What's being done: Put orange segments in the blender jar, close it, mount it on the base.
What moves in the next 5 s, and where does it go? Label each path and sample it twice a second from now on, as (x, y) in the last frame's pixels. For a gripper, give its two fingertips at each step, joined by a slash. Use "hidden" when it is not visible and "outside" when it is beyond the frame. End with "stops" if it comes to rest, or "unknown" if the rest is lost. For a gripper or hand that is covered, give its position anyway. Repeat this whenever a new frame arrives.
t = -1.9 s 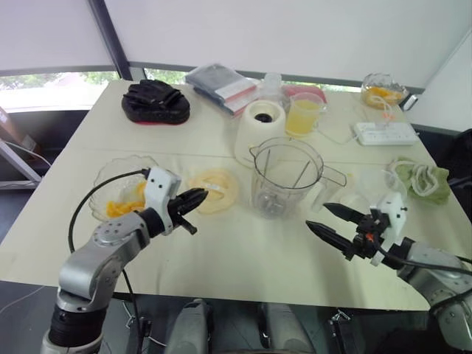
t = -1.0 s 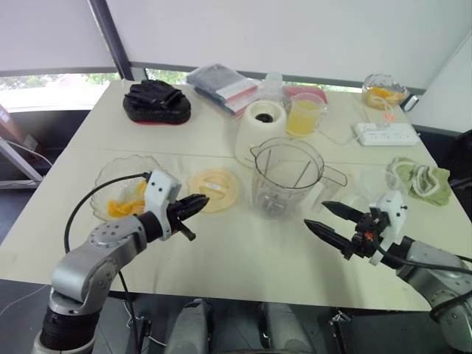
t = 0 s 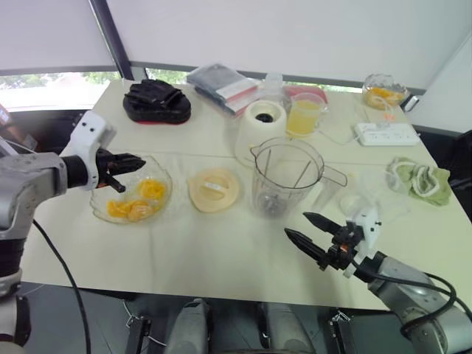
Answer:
orange segments: (151, 190) (151, 190) (151, 190) (151, 190) (151, 188) (150, 186) (190, 144) (239, 93) (277, 118) (281, 178) (279, 201)
left gripper: (146, 162)/(142, 159) (151, 176)/(142, 168) (157, 191)/(142, 177) (162, 200)/(143, 183) (158, 194)/(145, 184) (155, 187)/(149, 183) (197, 145)/(192, 142) (249, 94)/(245, 90) (289, 114)/(286, 102) (296, 163)/(294, 139) (305, 161)/(300, 133)
right gripper: (284, 229)/(302, 213) (280, 228)/(299, 214) (276, 228)/(296, 214) (272, 227)/(294, 214) (272, 227)/(294, 214) (272, 227)/(294, 213) (277, 222)/(298, 208) (283, 216)/(303, 201) (293, 218)/(315, 205) (303, 224)/(328, 212) (308, 228)/(333, 217)

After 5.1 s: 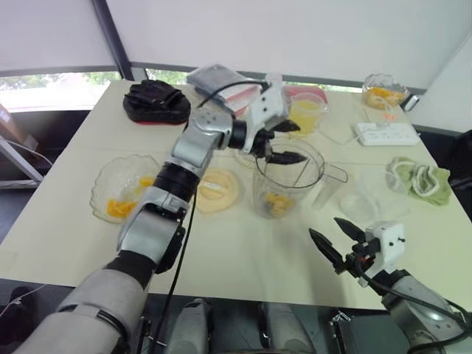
left gripper: (308, 159)/(301, 129) (286, 176)/(277, 148) (260, 217)/(251, 187) (248, 250)/(238, 218) (246, 244)/(236, 214) (245, 240)/(233, 210) (245, 237)/(233, 208) (246, 234)/(232, 206) stops
right gripper: (309, 229)/(333, 218) (342, 224)/(371, 219) (378, 216)/(411, 220) (399, 212)/(432, 220) (394, 211)/(420, 218) (392, 208)/(414, 213) (395, 205)/(414, 209) (395, 204)/(412, 208) (389, 209)/(408, 214) (384, 212)/(405, 219) (389, 211)/(407, 216)

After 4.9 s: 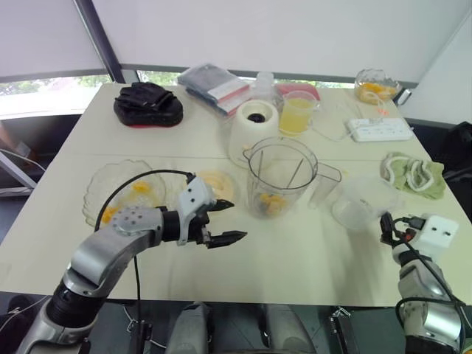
clear plastic measuring cup: (366, 201) (366, 201) (368, 201) (375, 199) (387, 190) (406, 136) (381, 94) (341, 102) (322, 129) (314, 141) (314, 136)
left gripper: (248, 233)/(235, 205) (248, 233)/(236, 204) (249, 232)/(236, 204) (249, 232)/(236, 204) (250, 230)/(237, 202) (252, 226)/(239, 198) (254, 224)/(241, 196) stops
right gripper: (387, 212)/(406, 218) (395, 208)/(412, 211) (402, 202)/(417, 205) (409, 198)/(416, 199) (417, 184)/(422, 185) (446, 117)/(452, 117) (422, 60)/(429, 57) (370, 64)/(375, 58) (336, 94)/(339, 86) (324, 108)/(325, 99) (322, 103)/(323, 94)

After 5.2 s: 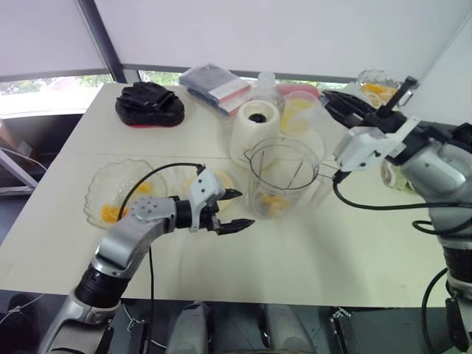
clear plastic measuring cup: (315, 133) (319, 121) (362, 129) (384, 164) (395, 193) (395, 194) (400, 199) (403, 201) (407, 203) (412, 205) (415, 207)
left gripper: (256, 221)/(243, 194) (256, 219)/(243, 192) (256, 220)/(243, 192) (253, 222)/(240, 195) (249, 225)/(237, 198) (246, 231)/(235, 201) (246, 229)/(235, 200) (251, 227)/(238, 199) (238, 220)/(229, 192) (218, 212)/(215, 185) (215, 201)/(215, 179)
right gripper: (321, 100)/(322, 91) (336, 83)/(338, 74) (398, 105)/(406, 103) (415, 160)/(423, 157) (422, 201)/(429, 199) (423, 206)/(437, 200) (418, 213)/(432, 215) (419, 222)/(435, 230) (368, 230)/(388, 233) (311, 221)/(329, 213) (302, 222)/(320, 214)

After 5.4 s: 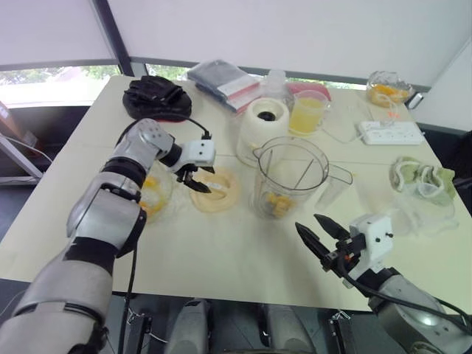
cream blender lid: (215, 190) (214, 191) (214, 192) (213, 193) (208, 196) (208, 166) (234, 123) (275, 114) (297, 126) (297, 137) (294, 141)
left gripper: (212, 192)/(215, 173) (214, 195)/(218, 177) (217, 199)/(219, 181) (217, 195)/(218, 185) (213, 195)/(214, 187) (213, 167)/(213, 158) (239, 125)/(240, 114) (279, 118)/(282, 105) (302, 132)/(305, 117) (302, 142)/(304, 129) (299, 147)/(302, 133)
right gripper: (295, 222)/(313, 214) (297, 223)/(316, 214) (298, 223)/(318, 215) (299, 224)/(318, 215) (300, 224)/(320, 216) (309, 220)/(329, 213) (314, 213)/(334, 209) (314, 215)/(333, 211) (317, 217)/(337, 213) (325, 200)/(346, 199) (321, 194)/(342, 193)

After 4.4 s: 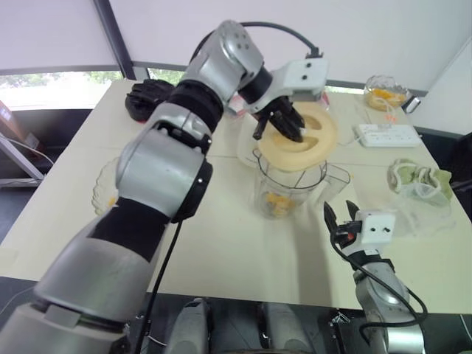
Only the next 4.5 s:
cream blender lid: (297, 136) (295, 140) (292, 145) (292, 148) (291, 157) (292, 164) (295, 170) (295, 170) (295, 168) (294, 166)
left gripper: (302, 142)/(305, 128) (300, 146)/(302, 132) (297, 150)/(300, 137) (297, 154)/(300, 141) (295, 162)/(299, 149) (296, 169)/(300, 157) (299, 173)/(302, 161) (300, 174)/(302, 160) (302, 174)/(302, 157) (304, 174)/(302, 154)
right gripper: (325, 201)/(347, 200) (322, 195)/(343, 194) (318, 190)/(339, 188) (320, 184)/(340, 185) (320, 182)/(340, 184) (321, 185)/(341, 188) (323, 189)/(343, 193) (324, 189)/(344, 193) (323, 187)/(343, 191) (323, 185)/(343, 188)

